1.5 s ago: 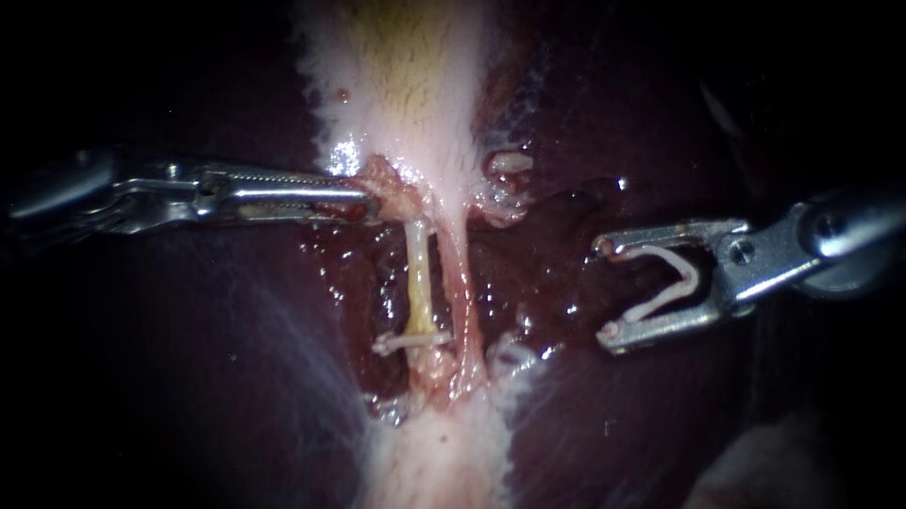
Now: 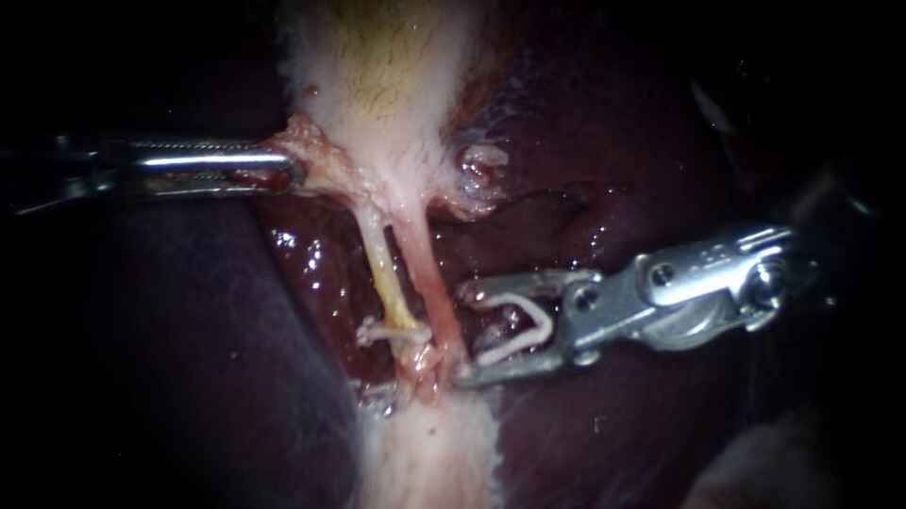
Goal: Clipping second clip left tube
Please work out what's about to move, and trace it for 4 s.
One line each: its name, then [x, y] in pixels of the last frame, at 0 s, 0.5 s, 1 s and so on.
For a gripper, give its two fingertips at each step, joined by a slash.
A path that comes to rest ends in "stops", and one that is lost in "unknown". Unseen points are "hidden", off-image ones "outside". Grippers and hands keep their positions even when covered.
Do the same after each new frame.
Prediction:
white surgical clip: [510, 328] [483, 325] [456, 321] [423, 318] [403, 333] [387, 367] [382, 367] [379, 357] [377, 346]
right gripper: [463, 291]/[456, 379] [441, 289]/[434, 371] [419, 287]/[411, 364] [388, 287]/[380, 358] [367, 304]/[357, 374] [342, 332]/[336, 409] [335, 342]/[330, 404] [331, 347]/[329, 388] [328, 352]/[328, 372]

